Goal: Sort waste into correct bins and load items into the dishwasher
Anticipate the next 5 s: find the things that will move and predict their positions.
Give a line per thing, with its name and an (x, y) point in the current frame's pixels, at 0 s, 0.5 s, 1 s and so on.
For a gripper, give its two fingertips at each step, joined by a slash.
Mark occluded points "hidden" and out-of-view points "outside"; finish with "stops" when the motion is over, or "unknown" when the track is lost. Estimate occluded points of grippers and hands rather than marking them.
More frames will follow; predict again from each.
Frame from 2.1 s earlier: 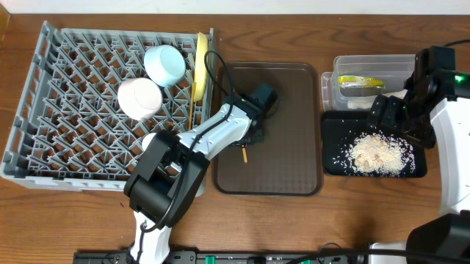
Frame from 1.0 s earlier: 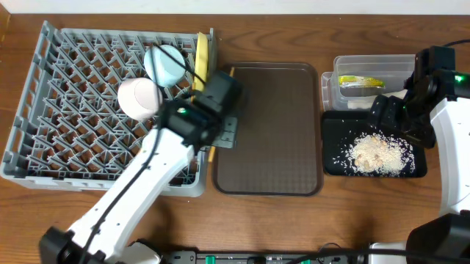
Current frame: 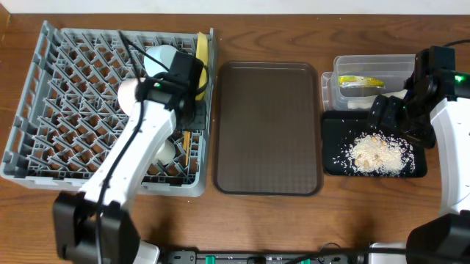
wooden chopstick: (188, 107) (191, 121) (192, 125) stops
robot's left gripper: (191, 118)/(193, 118) (182, 122)/(204, 123) (169, 116)/(200, 117) (152, 134)/(186, 134) (137, 154)/(175, 157) stops
robot's right gripper: (371, 122)/(410, 139) (371, 122)/(410, 138) (357, 93)/(393, 103) (361, 115)/(400, 124) (371, 144)/(416, 153) (370, 150)/(414, 160) (376, 141)/(423, 148) (365, 143)/(413, 144) (366, 140)/(414, 142) (354, 150)/(397, 150) (354, 150)/(397, 150)

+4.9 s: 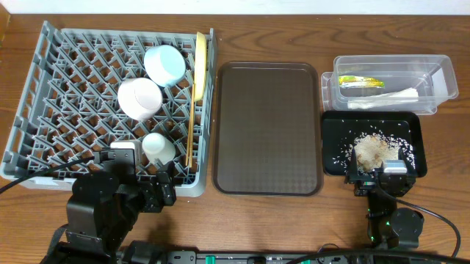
robot's left gripper: (137, 155)/(175, 157) (137, 155)/(175, 157) (137, 155)/(175, 157) (129, 153)/(168, 153) (131, 150)/(167, 148) (129, 147)/(165, 145) (135, 148)/(170, 149) stops

